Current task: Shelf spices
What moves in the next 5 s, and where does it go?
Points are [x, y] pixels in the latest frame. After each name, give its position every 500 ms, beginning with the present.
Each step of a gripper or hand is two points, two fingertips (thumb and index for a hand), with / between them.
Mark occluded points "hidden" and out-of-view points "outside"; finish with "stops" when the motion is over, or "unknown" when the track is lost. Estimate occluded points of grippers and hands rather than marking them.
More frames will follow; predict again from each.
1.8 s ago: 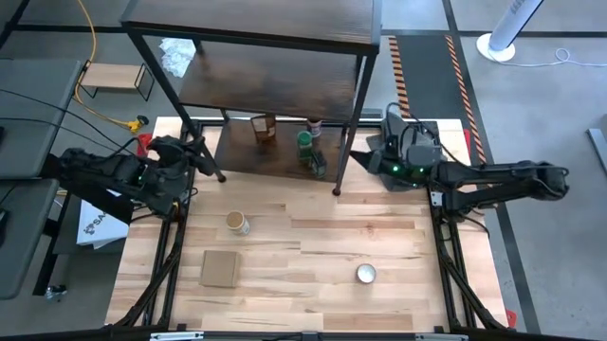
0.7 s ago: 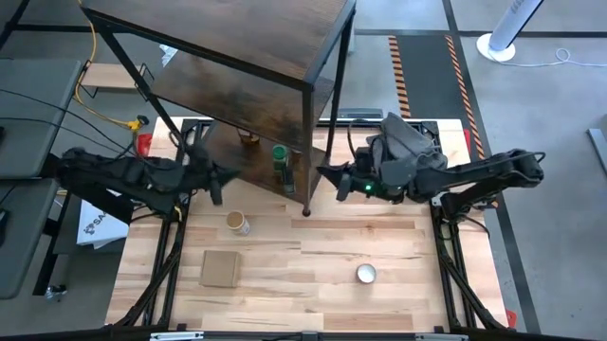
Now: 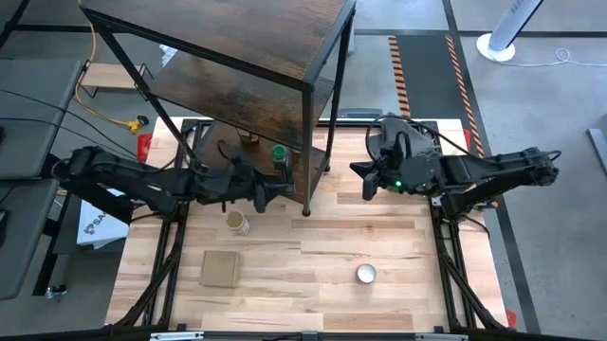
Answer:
robot's left gripper: [281, 178]/[288, 187] [283, 165]/[297, 176] [277, 169]/[294, 175] [280, 169]/[297, 171] [284, 176]/[300, 179] [277, 172]/[283, 176] [242, 198]/[247, 204] [215, 208]/[221, 212] [213, 210]/[219, 211] [225, 212]/[232, 213] [223, 214]/[235, 216]

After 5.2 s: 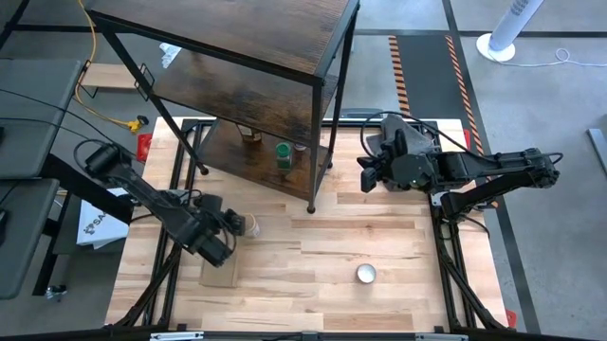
green-lidded spice jar: [284, 156] [284, 156] [284, 156] [284, 156] [284, 156] [284, 156] [286, 161] [286, 165] [286, 170] [283, 192] [279, 217]
robot's left gripper: [223, 212]/[236, 214] [242, 183]/[253, 188] [271, 159]/[282, 171] [272, 157]/[283, 172] [274, 141]/[287, 164] [281, 140]/[293, 162] [287, 155]/[293, 178] [290, 157]/[296, 180] [288, 162]/[292, 174] [264, 193]/[267, 205] [276, 212]/[278, 223]

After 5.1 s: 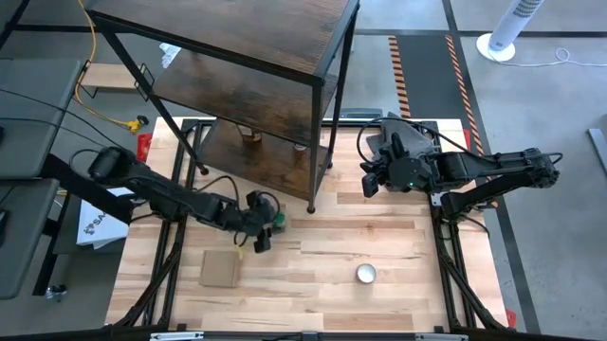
wooden shelf with black frame: [238, 79] [238, 79] [238, 79] [241, 78] [253, 77] stops
brown spice box: [250, 131] [250, 131] [250, 131] [251, 129] [257, 121] [257, 121] [257, 121] [257, 121] [264, 129] [271, 138] [273, 139]
purple-labelled spice bottle: [300, 138] [300, 138] [300, 138] [301, 136] [307, 122] stops
robot's left gripper: [277, 215]/[280, 227] [279, 210]/[283, 229] [248, 152]/[259, 171] [244, 118]/[254, 137] [249, 120]/[257, 139] [248, 131]/[261, 146] [244, 136]/[260, 136] [250, 112]/[268, 114] [251, 107]/[268, 112] [264, 118]/[273, 122] [276, 131]/[277, 132]

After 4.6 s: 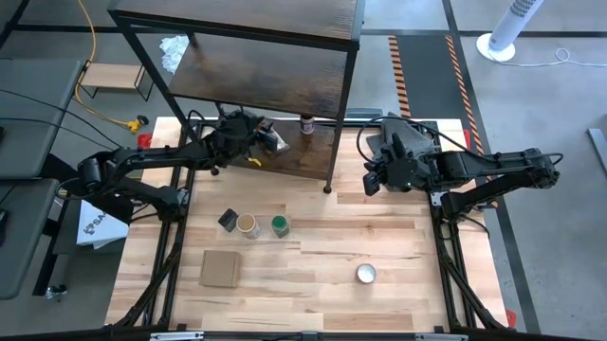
brown spice box: [272, 139] [273, 139] [273, 139] [274, 146] [276, 158] [286, 198] [289, 206] stops
human hand: outside outside outside outside outside outside outside outside [375, 315]/[385, 307] [352, 283]/[364, 274] [348, 292]/[359, 282]
robot's left gripper: [264, 117]/[272, 121] [272, 136]/[274, 137] [271, 128]/[271, 128] [270, 139]/[270, 139] [274, 163]/[274, 163] [278, 196]/[278, 196] [276, 148]/[276, 148] [280, 162]/[280, 163] [269, 156]/[269, 157] [267, 155]/[267, 156] [265, 149]/[265, 149]
robot's right gripper: [364, 165]/[364, 165] [364, 165]/[364, 165] [364, 164]/[364, 164] [364, 164]/[364, 164] [364, 163]/[364, 163] [365, 161]/[365, 161] [364, 162]/[364, 162] [358, 98]/[358, 98] [337, 78]/[337, 78] [312, 73]/[312, 73] [309, 96]/[309, 96]

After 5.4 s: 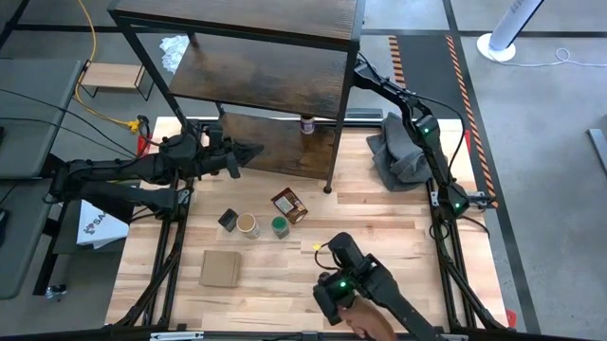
wooden shelf with black frame: [253, 77] [253, 77] [250, 77] [245, 78] [239, 80] [233, 82] stops
purple-labelled spice bottle: [307, 122] [303, 133] [299, 142] [295, 149] [289, 157] [283, 165] stops
human hand: [339, 309]/[349, 296] [339, 328]/[349, 315] outside outside outside outside outside outside outside outside outside
robot's left gripper: [264, 146]/[264, 146] [264, 147]/[264, 147] [264, 147]/[265, 147] [265, 149]/[265, 149] [264, 152]/[265, 152] [262, 148]/[263, 148] [270, 160]/[274, 167] [268, 147]/[275, 162] [270, 146]/[279, 162] [275, 149]/[285, 163] [282, 159]/[291, 173]
robot's right gripper: [302, 109]/[302, 109] [304, 124]/[304, 124] [302, 135]/[302, 135] [299, 147]/[299, 147] [293, 164]/[293, 164] [299, 145]/[299, 145] [322, 106]/[322, 106] [335, 99]/[335, 99] [350, 102]/[350, 102] stops

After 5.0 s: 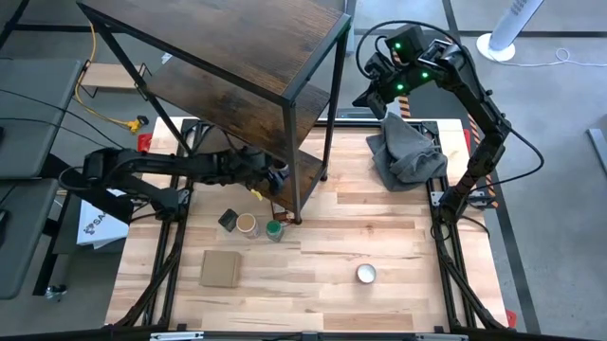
wooden shelf with black frame: [230, 82] [230, 82] [230, 82] [230, 82] [230, 82] [230, 82] [230, 82] [230, 82] [238, 81] [252, 77] [256, 77]
purple-labelled spice bottle: [281, 168] [274, 174] [257, 234] [252, 244] [258, 251] [270, 255] [289, 261] stops
robot's left gripper: [282, 159]/[291, 173] [277, 165]/[283, 174] [263, 226]/[264, 238] [260, 239]/[258, 252] [266, 246]/[264, 259] [270, 244]/[270, 261] [272, 244]/[271, 262] [265, 222]/[266, 241] [258, 179]/[264, 199] [257, 170]/[262, 188] [260, 183]/[263, 201]
robot's right gripper: [352, 106]/[352, 106] [355, 110]/[355, 110] [349, 114]/[349, 114] [335, 128]/[335, 128] [332, 134]/[332, 134] [338, 139]/[338, 139] [343, 144]/[343, 144] [319, 149]/[319, 149] [328, 124]/[328, 124] [351, 82]/[351, 82] [386, 107]/[386, 107]

